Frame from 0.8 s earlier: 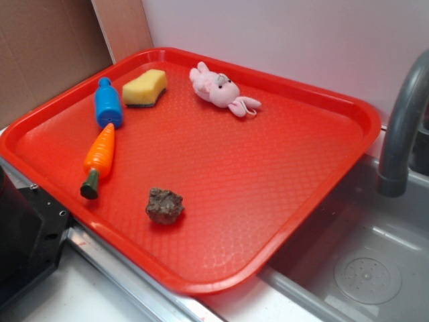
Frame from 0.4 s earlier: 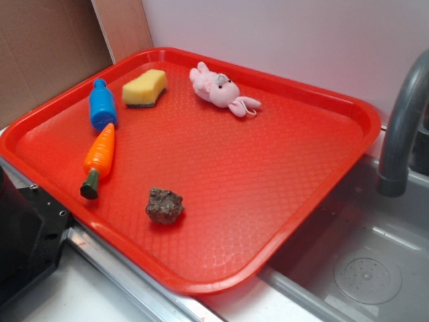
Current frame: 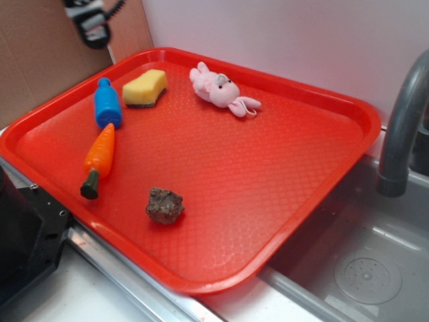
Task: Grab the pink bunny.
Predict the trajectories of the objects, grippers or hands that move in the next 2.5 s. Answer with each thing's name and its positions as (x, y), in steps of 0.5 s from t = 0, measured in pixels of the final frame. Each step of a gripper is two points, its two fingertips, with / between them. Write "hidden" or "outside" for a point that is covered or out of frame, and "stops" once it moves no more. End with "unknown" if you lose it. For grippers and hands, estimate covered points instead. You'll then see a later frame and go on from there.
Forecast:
pink plush bunny: (221, 89) (221, 89) (221, 89) (211, 82) (173, 55) (126, 1)
robot's right gripper: (102, 28)/(115, 52) (197, 43)/(190, 73) (225, 78)/(210, 106) (216, 97)/(206, 115) (177, 63)/(170, 79) outside/(129, 7)

